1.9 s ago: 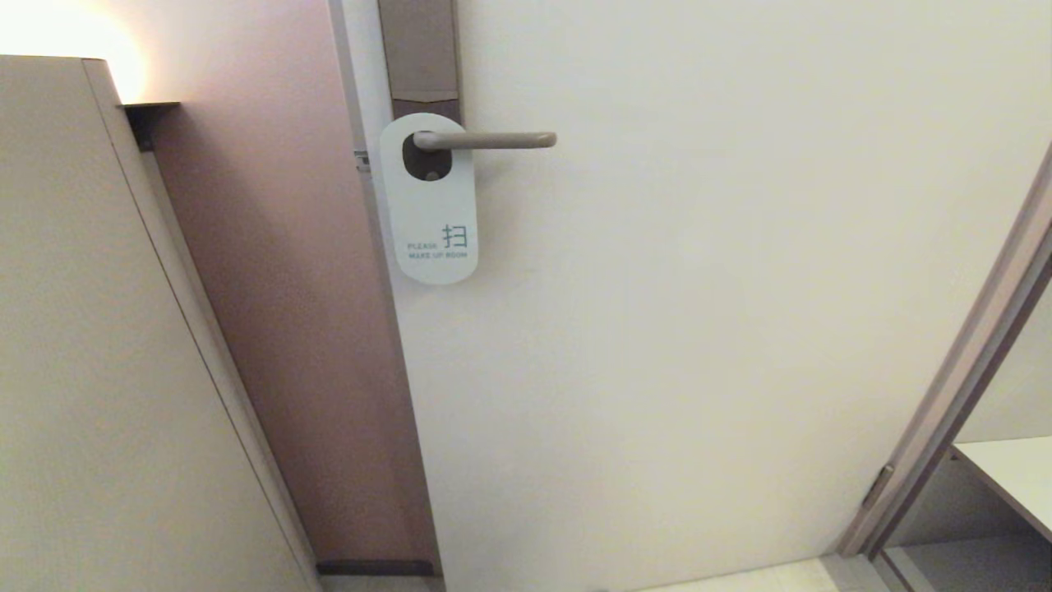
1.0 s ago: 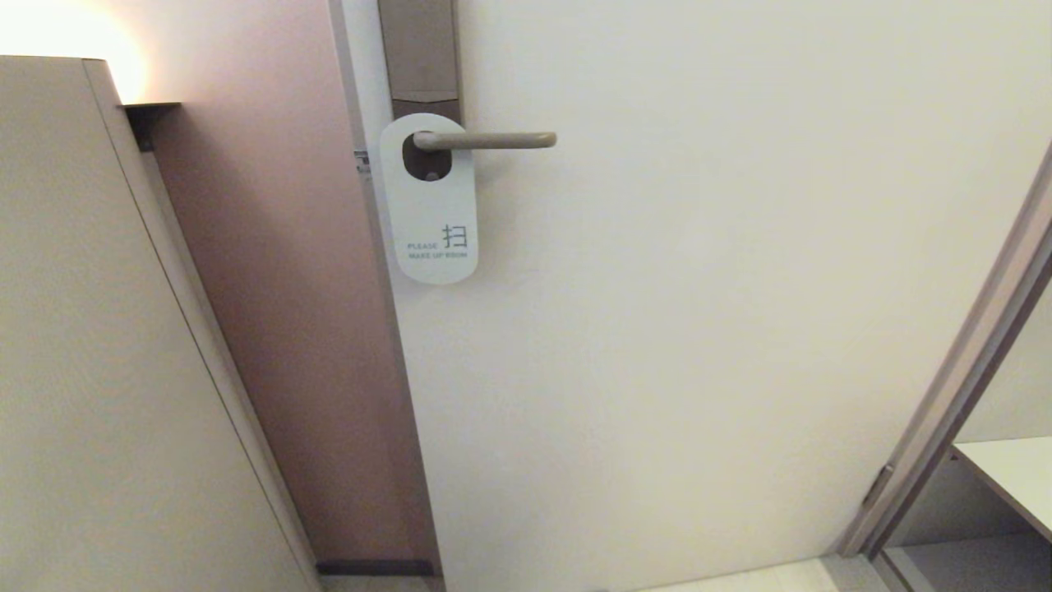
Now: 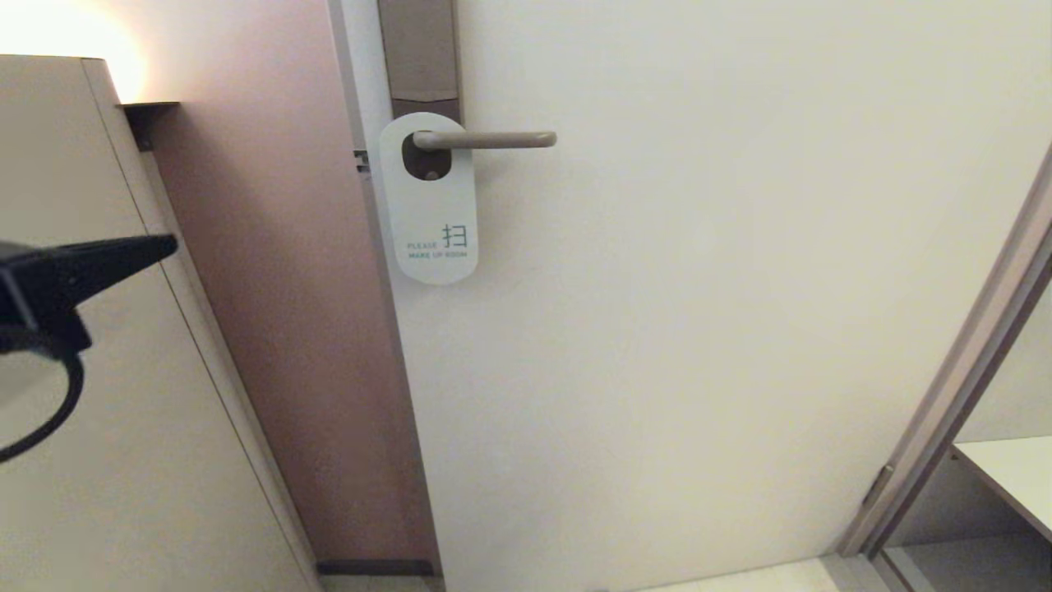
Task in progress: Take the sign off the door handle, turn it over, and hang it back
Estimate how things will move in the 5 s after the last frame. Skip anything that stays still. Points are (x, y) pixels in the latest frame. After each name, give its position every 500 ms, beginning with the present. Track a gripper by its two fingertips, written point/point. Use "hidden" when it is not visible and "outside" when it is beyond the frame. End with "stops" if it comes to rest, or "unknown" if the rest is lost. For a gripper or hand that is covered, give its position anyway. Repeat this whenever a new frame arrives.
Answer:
robot's left gripper: (173, 252)/(175, 253) (291, 217)/(293, 217) (330, 241)/(332, 241) (357, 267)/(358, 268) (343, 267)/(374, 272) (352, 258)/(390, 267) (376, 247)/(408, 260) (385, 239)/(416, 257) (400, 240)/(429, 262) (411, 236)/(441, 257) (423, 236)/(454, 254)

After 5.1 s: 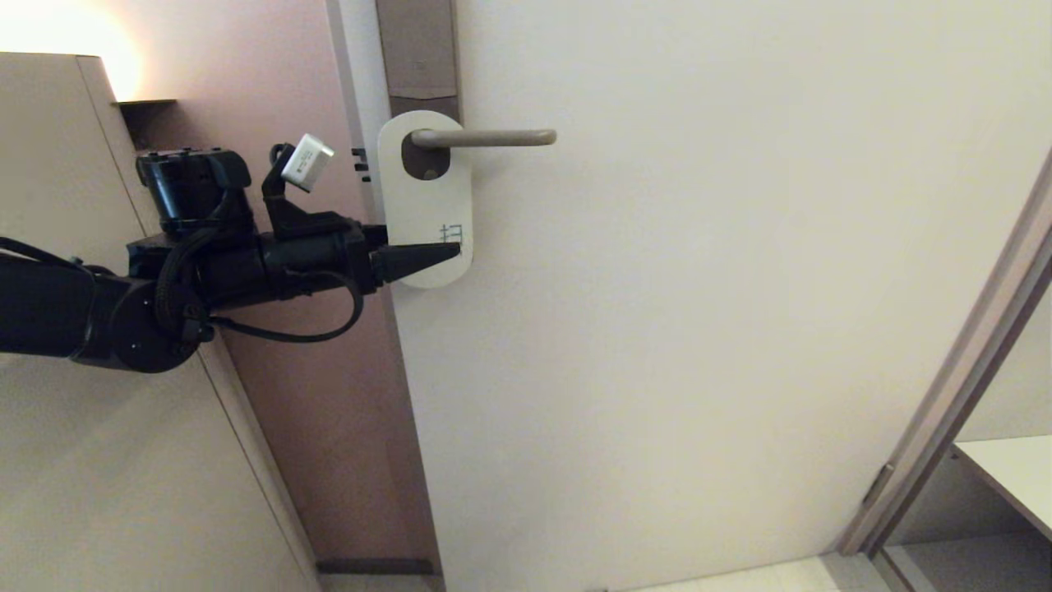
white door hanger sign: (426, 201) (424, 199) (427, 202) (438, 196) (448, 190) (461, 188) (479, 192) (494, 187) (510, 183) (527, 184) (545, 191)
robot's left gripper: (426, 235)/(457, 253) (440, 236)/(471, 256) (450, 241)/(456, 245) (448, 231)/(450, 232) (466, 223)/(468, 223) (471, 226)/(472, 227) (494, 228)/(496, 229) (503, 211)/(506, 212) (525, 217)/(527, 218) (534, 220)/(536, 221) (546, 223)/(548, 223)

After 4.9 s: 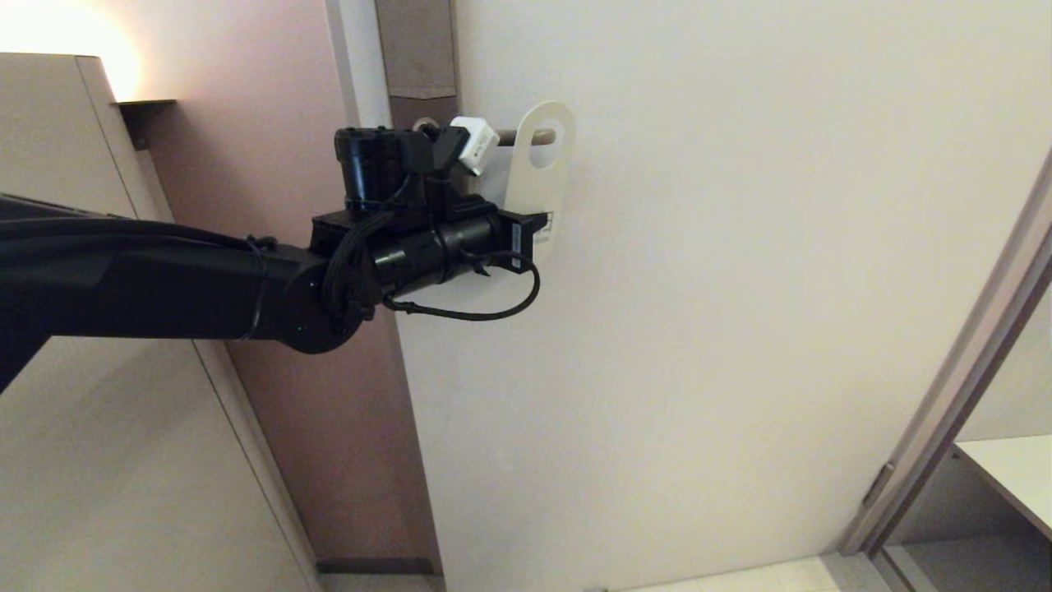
white door hanger sign: (536, 189) (569, 197) (598, 209) (582, 258) (574, 275) (591, 291) (620, 275) (675, 253) (718, 255) (724, 260) (733, 266)
robot's left gripper: (539, 221)/(542, 222) (576, 238)/(578, 239) (606, 272)/(609, 274) (611, 347)/(613, 349) (597, 374)/(599, 377) (607, 382)/(609, 385) (634, 360)/(636, 363) (682, 337)/(685, 339) (721, 329)/(724, 331) (726, 335)/(729, 337) (733, 342)/(736, 344)
robot's right gripper: outside outside outside outside outside outside outside outside (1020, 460)/(1021, 458) (968, 443)/(968, 441) (946, 454)/(948, 425)

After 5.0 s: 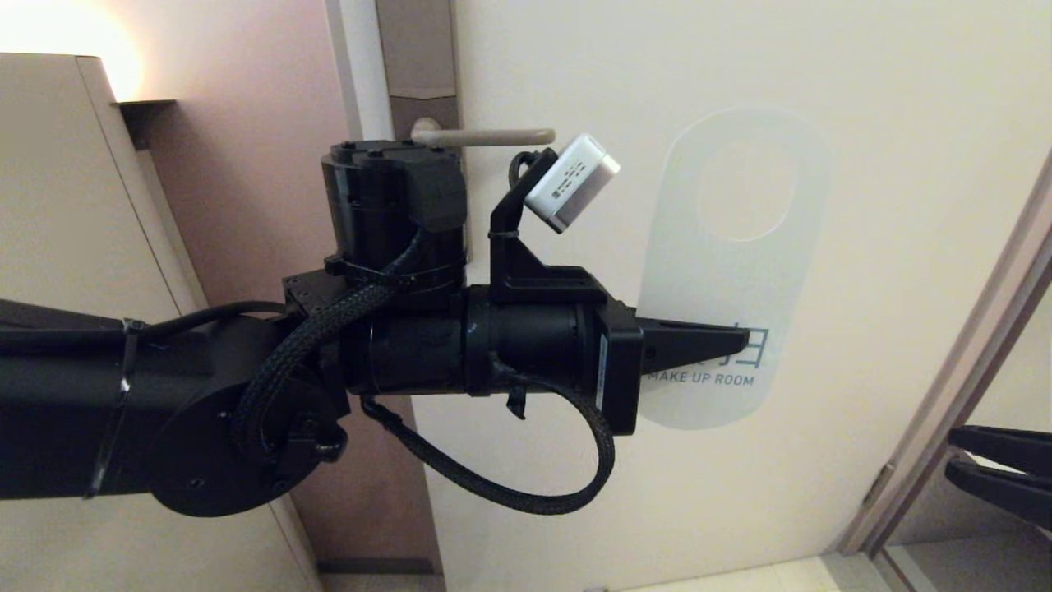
white door hanger sign: (733, 266) (736, 269) (742, 272) (770, 275) (787, 286) (788, 252) (792, 234) (799, 240) (767, 236) (726, 229) (713, 232)
robot's left gripper: (733, 342)/(736, 344) (731, 346)/(734, 348) (740, 345)/(743, 347) (783, 341)/(787, 343) (790, 364)/(794, 366) (794, 342)/(797, 344) (799, 303)/(802, 305) (799, 302)/(803, 304) (789, 307)/(793, 309) (734, 283)/(736, 284) (719, 287)/(722, 288)
robot's right gripper: (946, 454)/(948, 425) (927, 489)/(937, 407) (903, 470)/(919, 379) (884, 453)/(905, 361) (871, 441)/(888, 343) (853, 451)/(853, 333) (868, 491)/(834, 322) (866, 540)/(824, 346) (870, 462)/(821, 317) (797, 432)/(775, 310) (769, 436)/(760, 318)

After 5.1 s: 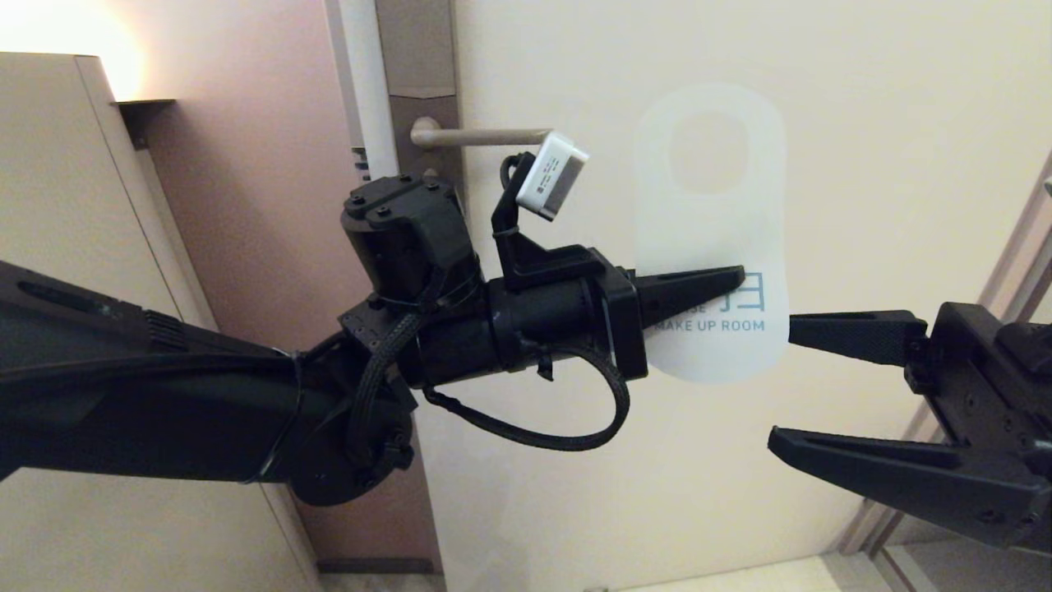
white door hanger sign: (712, 232) (725, 228) (750, 220) (779, 210) (792, 207) (791, 217) (795, 233) (789, 234) (781, 244) (773, 246) (768, 245)
robot's left gripper: (724, 283)/(727, 285) (736, 298)/(739, 300) (760, 296)/(763, 298) (794, 288)/(797, 289) (810, 282)/(813, 284) (812, 284)/(815, 286) (810, 293)/(813, 295) (797, 306)/(801, 308) (789, 314)/(793, 316) (761, 303)/(812, 332) (720, 302)/(800, 352)
robot's right gripper: (767, 438)/(759, 320) (759, 432)/(757, 321) (745, 432)/(748, 319) (751, 436)/(752, 321) (752, 437)/(753, 318) (750, 440)/(752, 326) (750, 389)/(751, 368) (752, 389)/(752, 386) (755, 395)/(755, 392) stops

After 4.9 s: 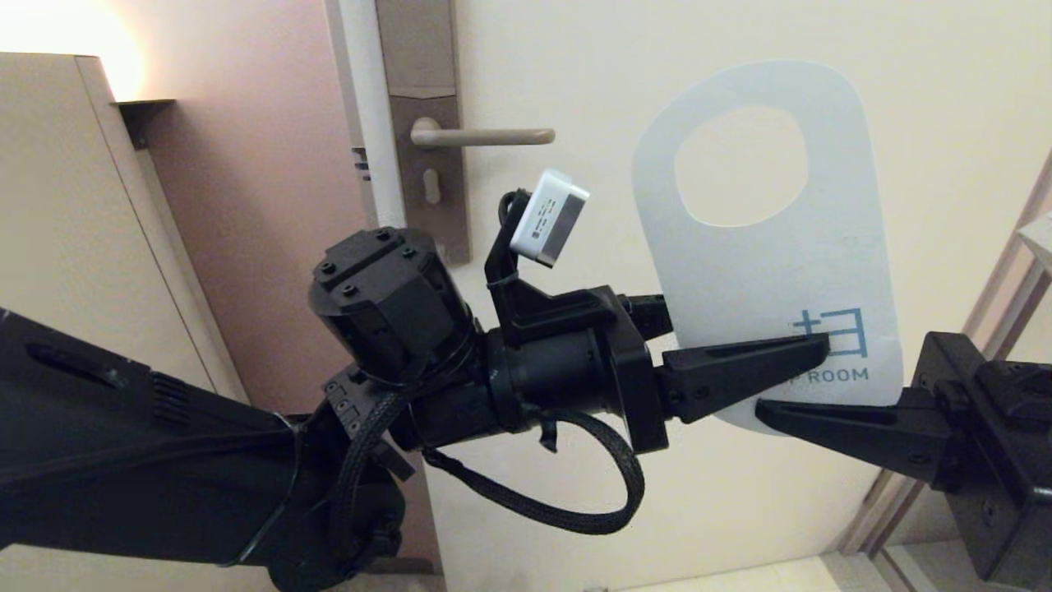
white door hanger sign: (768, 245) (768, 245) (766, 249) (762, 258) (762, 277) (778, 280) (792, 291) (806, 292) (805, 260) (789, 210) (766, 190)
robot's left gripper: (733, 305)/(812, 353) (683, 308)/(762, 361) (642, 325)/(715, 382) (596, 328)/(649, 377) (555, 362)/(557, 365) (430, 391)/(431, 392) (281, 432)/(283, 433) (160, 496)/(162, 496) outside outside outside
robot's right gripper: (756, 398)/(756, 395) (756, 399)/(756, 395) (755, 399)/(755, 396) (754, 405)/(754, 402) (756, 421)/(756, 418) (771, 421)/(772, 419) (782, 418)/(782, 415) (795, 425)/(796, 422) (796, 404)/(796, 402) (771, 334)/(772, 332) (753, 317)/(754, 315)

